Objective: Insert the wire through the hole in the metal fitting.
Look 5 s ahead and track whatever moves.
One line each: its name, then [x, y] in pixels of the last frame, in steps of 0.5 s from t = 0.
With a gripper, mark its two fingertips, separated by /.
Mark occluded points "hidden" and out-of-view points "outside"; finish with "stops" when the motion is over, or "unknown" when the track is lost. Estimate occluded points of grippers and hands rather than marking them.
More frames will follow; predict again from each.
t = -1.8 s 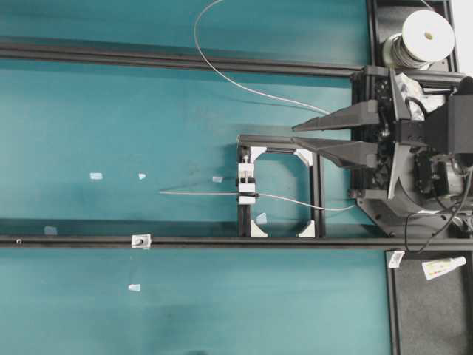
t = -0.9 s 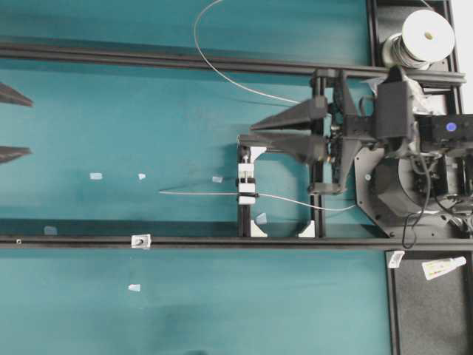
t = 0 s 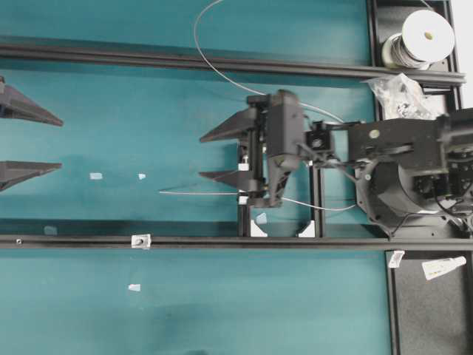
robot's left gripper: [65, 125]/[63, 169] [63, 125]/[61, 169] [57, 128]/[55, 171] [57, 128]/[55, 171] [52, 130]/[51, 173] stops
robot's right gripper: [204, 179]/[206, 139] [196, 191]/[200, 154] [197, 202]/[199, 170] [193, 205]/[197, 175] [191, 206]/[195, 176] [190, 202]/[194, 173] [190, 202]/[194, 174] [193, 191]/[194, 184] [194, 189]/[194, 186] [193, 188]/[193, 187] [191, 184]/[191, 183]

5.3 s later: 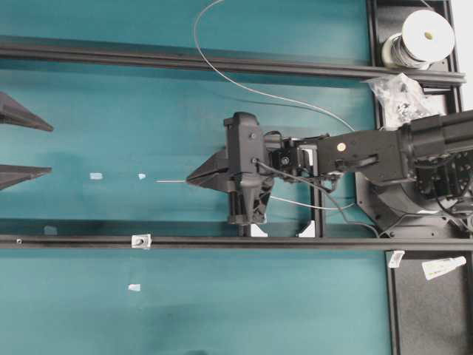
thin grey wire: [256, 194] [258, 197] [259, 200] [259, 208] [258, 224] [259, 233] stops
robot's left gripper: [55, 131]/[53, 173] [57, 130]/[55, 173] [60, 132]/[57, 175] [58, 148]/[52, 192] [54, 158]/[46, 202] [71, 178]/[62, 221] [85, 206]/[74, 248] [81, 203]/[70, 245] [79, 205]/[68, 246] stops
robot's right gripper: [194, 181]/[194, 180] [203, 176]/[203, 175] [206, 179]/[206, 177] [202, 208]/[202, 207] [196, 224]/[196, 223] [198, 243]/[198, 242] [201, 238]/[202, 237] [204, 242]/[204, 241] [204, 242]/[204, 241] [203, 246]/[204, 245] [201, 248]/[201, 247]

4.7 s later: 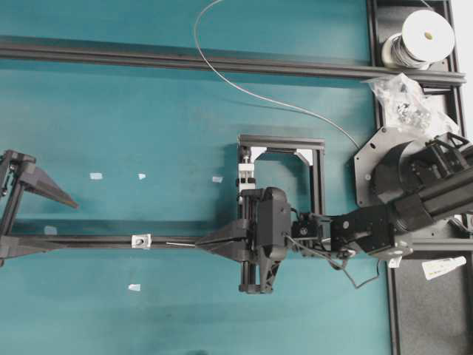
thin grey wire: [261, 234] [259, 235] [255, 235] [252, 234] [249, 234] [246, 232] [243, 233] [241, 233] stops
robot's left gripper: [78, 207]/[66, 248] [77, 208]/[66, 249] [78, 208]/[66, 249] [77, 208]/[66, 249] [77, 208]/[65, 249] [78, 208]/[66, 249] [84, 211]/[73, 251] [88, 212]/[76, 252] [111, 219]/[100, 260] [132, 228]/[122, 267] [137, 226]/[129, 262]
robot's right gripper: [203, 246]/[203, 245] [200, 248]/[200, 247] [194, 245]/[194, 244] [188, 244]/[188, 243] [182, 244]/[182, 243] [174, 240]/[174, 239] [164, 245]/[164, 244] stops

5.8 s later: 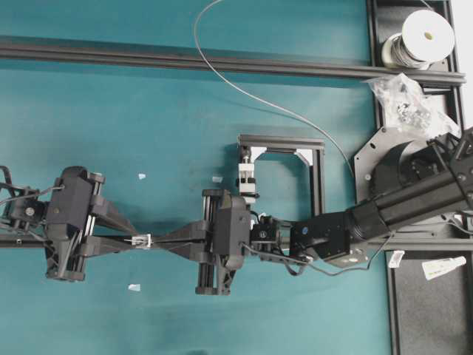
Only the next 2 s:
thin grey wire: [239, 234] [239, 234] [239, 234] [230, 239] [218, 246]
robot's left gripper: [136, 241]/[135, 245] [135, 239]/[135, 239] [134, 239]/[134, 239] [129, 239]/[129, 239] [96, 232]/[96, 232]
robot's right gripper: [161, 244]/[161, 243] [161, 243]/[161, 242] [160, 243]/[160, 242] [159, 267]/[166, 220] [170, 262]/[176, 215]

